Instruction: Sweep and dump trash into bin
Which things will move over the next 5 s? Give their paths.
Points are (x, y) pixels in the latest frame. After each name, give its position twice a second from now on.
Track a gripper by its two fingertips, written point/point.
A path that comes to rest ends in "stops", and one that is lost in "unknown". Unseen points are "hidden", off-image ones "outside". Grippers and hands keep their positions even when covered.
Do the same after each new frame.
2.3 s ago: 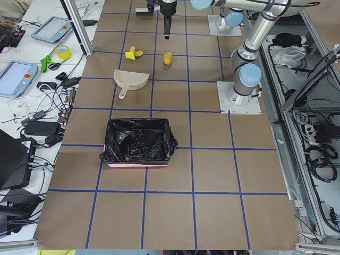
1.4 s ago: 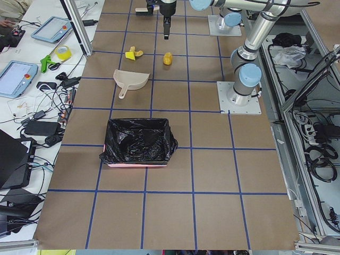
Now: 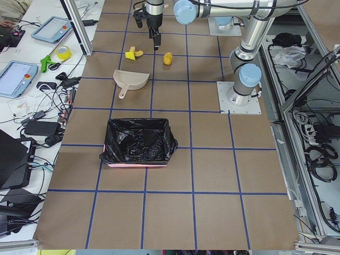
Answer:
beige hand brush: (148, 11) (148, 11) (148, 11) (148, 10) (148, 8) (148, 15) (147, 23) (146, 30) (145, 33) (145, 37) (144, 39)
robot's left gripper: (156, 50)/(151, 39) (151, 59)/(144, 49) (151, 63)/(139, 55) (147, 68)/(132, 62) (141, 74)/(126, 71) (133, 80)/(118, 76) (129, 85)/(115, 83) (130, 89)/(116, 87) (131, 92)/(118, 90) (125, 92)/(120, 91) (125, 91)/(120, 91)
robot's right gripper: (162, 9)/(160, 3) (164, 11)/(162, 6) (164, 11)/(163, 7) (164, 10)/(163, 9) (163, 8)/(162, 6) (163, 12)/(162, 10) (164, 24)/(164, 22) (162, 32)/(162, 29) (160, 35)/(160, 32) (160, 39)/(160, 36) (161, 42)/(161, 39)

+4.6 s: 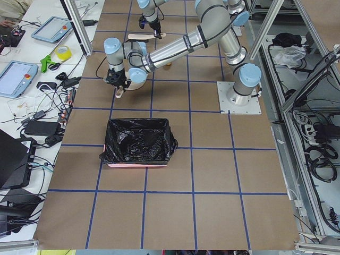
beige dustpan: (129, 82) (129, 82) (129, 81) (130, 81) (130, 81) (130, 81) (130, 81) (130, 81) (130, 81) (129, 80) (136, 79)
beige hand brush: (144, 37) (144, 40) (144, 42) (144, 46) (143, 52) (142, 57) (142, 62) (142, 66) (142, 69) (145, 54) (156, 47)
curved croissant: hidden hidden hidden hidden hidden hidden hidden hidden hidden (131, 78) (139, 77)
robot's right gripper: (160, 39)/(161, 36) (161, 42)/(161, 39) (160, 43)/(160, 41) (159, 48)/(160, 46) (159, 55)/(159, 52) (158, 61)/(159, 59) (158, 66)/(159, 63) (158, 72)/(159, 70) (158, 74)/(159, 71) (159, 57)/(160, 54) (171, 40)/(172, 37)

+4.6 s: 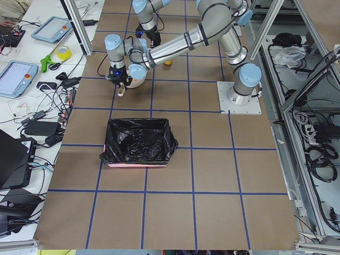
beige dustpan: (129, 80) (137, 79) (146, 77) (154, 76) (162, 77) (164, 77) (165, 78) (165, 78) (164, 77) (163, 76) (162, 75)
beige hand brush: (146, 52) (157, 47) (169, 42) (178, 39) (178, 42) (178, 46) (177, 51) (173, 60) (170, 64) (166, 53) (162, 43)
curved croissant: (131, 78) (139, 76) (148, 75) (156, 74) (163, 75) (164, 75) (164, 75) (164, 75) (164, 75) (163, 74) (162, 73)
yellow-orange potato: (168, 58) hidden hidden hidden (168, 58) (168, 58) (166, 60) (159, 66) (154, 70) (152, 68) (151, 67)
robot's left gripper: (126, 90)/(121, 89) (130, 86)/(125, 86) (139, 85)/(134, 85) (153, 85)/(148, 85) (162, 86)/(157, 86) (164, 87)/(159, 87) (165, 87)/(160, 87) (165, 87)/(160, 87) (164, 87)/(160, 87) (164, 87)/(159, 87) (163, 85)/(158, 85)
robot's right gripper: (160, 54)/(161, 51) (173, 38)/(173, 35) (188, 33)/(188, 31) (194, 40)/(194, 38) (195, 44)/(195, 41) (194, 46)/(194, 43) (194, 55)/(194, 52) (191, 64)/(191, 61) (187, 72)/(188, 69) (186, 64)/(187, 62) (180, 49)/(180, 46)

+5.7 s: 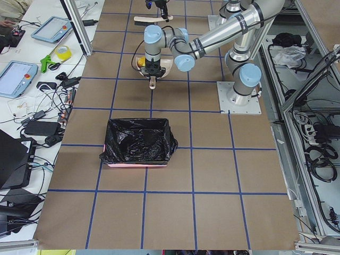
beige dustpan: (155, 70) (149, 72) (148, 85) (150, 104) (147, 121) (143, 137) (134, 139) (126, 140) (120, 139) (116, 136) (120, 125)
beige hand brush: (151, 20) (146, 12) (144, 9) (145, 10) (146, 10) stops
yellow-green sponge: (142, 63) hidden hidden (143, 99) (139, 115) (135, 131) (129, 132) (123, 132) (130, 133) (136, 134) (136, 134)
curved croissant: (155, 68) (150, 70) (149, 83) (151, 104) (147, 123) (142, 141) (133, 141) (127, 142) (142, 144) (154, 146) (154, 146)
yellow-orange potato: (143, 61) hidden hidden (143, 92) (141, 108) (138, 124) (132, 126) (126, 127) hidden hidden hidden
robot's left gripper: (156, 81)/(150, 81) (148, 81)/(142, 81) (145, 98)/(139, 97) (141, 118)/(135, 116) (135, 135)/(129, 132) (125, 152)/(119, 148) (114, 158)/(109, 154) (103, 146)/(98, 141) (94, 139)/(90, 135) (91, 140)/(87, 135) (97, 137)/(93, 133)
robot's right gripper: (167, 23)/(168, 20) (160, 13)/(160, 10) (157, 11)/(157, 9) (159, 11)/(159, 9) (160, 11)/(160, 9) (161, 11)/(161, 9) (161, 11)/(161, 8) (160, 11)/(160, 4) (158, 0)/outside outside outside

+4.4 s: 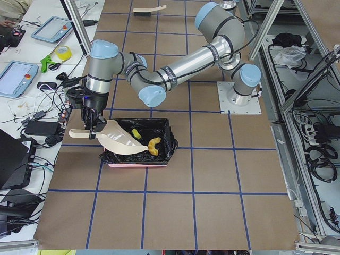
beige dustpan: (115, 138) (120, 127) (125, 116) (128, 90) (130, 81) (132, 73) (134, 71) (136, 78) (134, 79) (132, 80) (130, 81)
robot's left gripper: (91, 139)/(87, 135) (96, 138)/(91, 134) (103, 123)/(99, 119) (111, 99)/(106, 96) (114, 80)/(109, 78) (120, 76)/(115, 75) (126, 83)/(121, 82) (131, 88)/(126, 87) (130, 90)/(125, 88) (127, 91)/(123, 89) (125, 91)/(120, 90)

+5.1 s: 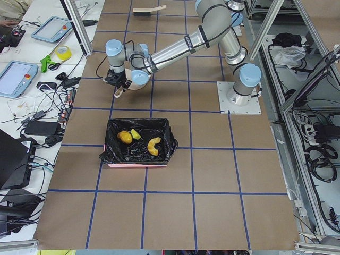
robot's left gripper: (124, 91)/(120, 90) (125, 92)/(120, 91) (125, 93)/(120, 92) (124, 94)/(119, 93) (126, 93)/(119, 92) (127, 91)/(120, 90) (129, 89)/(122, 88) (129, 84)/(122, 82) (125, 70)/(118, 65) (127, 52)/(118, 42) (133, 46)/(128, 35)

